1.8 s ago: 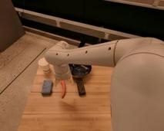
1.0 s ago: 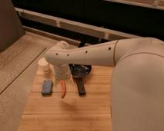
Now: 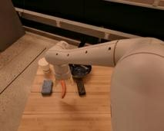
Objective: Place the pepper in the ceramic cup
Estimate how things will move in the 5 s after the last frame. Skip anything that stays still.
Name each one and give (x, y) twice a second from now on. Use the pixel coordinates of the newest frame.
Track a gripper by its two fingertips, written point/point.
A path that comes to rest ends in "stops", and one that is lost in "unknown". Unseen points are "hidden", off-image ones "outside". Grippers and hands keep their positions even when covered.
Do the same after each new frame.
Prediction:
red chili pepper: (64, 88) (64, 88) (64, 88) (64, 88) (64, 88) (64, 88) (64, 88) (64, 88) (63, 89) (61, 85) (59, 76)
robot's right gripper: (57, 86)/(73, 84) (57, 86)/(73, 84) (53, 83)/(68, 80) (53, 81)/(67, 78) (56, 81)/(69, 79) (55, 82)/(69, 80) (56, 83)/(69, 80) (58, 84)/(68, 82) (62, 83)/(64, 83) (62, 79)/(63, 79) (58, 68)/(59, 68)

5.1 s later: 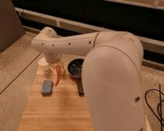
red chili pepper: (58, 75) (54, 67) (50, 59) (48, 48) (43, 49) (36, 48) (40, 49) (39, 51) (42, 53) stops
robot's right gripper: (58, 66)/(59, 65) (50, 54)/(51, 53) (50, 53)/(51, 53) (44, 40)/(45, 39) (35, 40)/(36, 39) (32, 42)/(33, 41) (36, 43)/(36, 42) (34, 45)/(35, 44) (37, 47)/(37, 46) (37, 48)/(37, 48) (35, 49)/(38, 47)

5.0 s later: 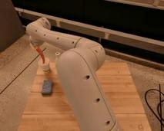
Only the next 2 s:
red chili pepper: (41, 54) (41, 53) (43, 59) (44, 63) (44, 63)
robot's right gripper: (35, 49)/(38, 47) (32, 51)/(41, 45) (30, 52)/(43, 43) stops

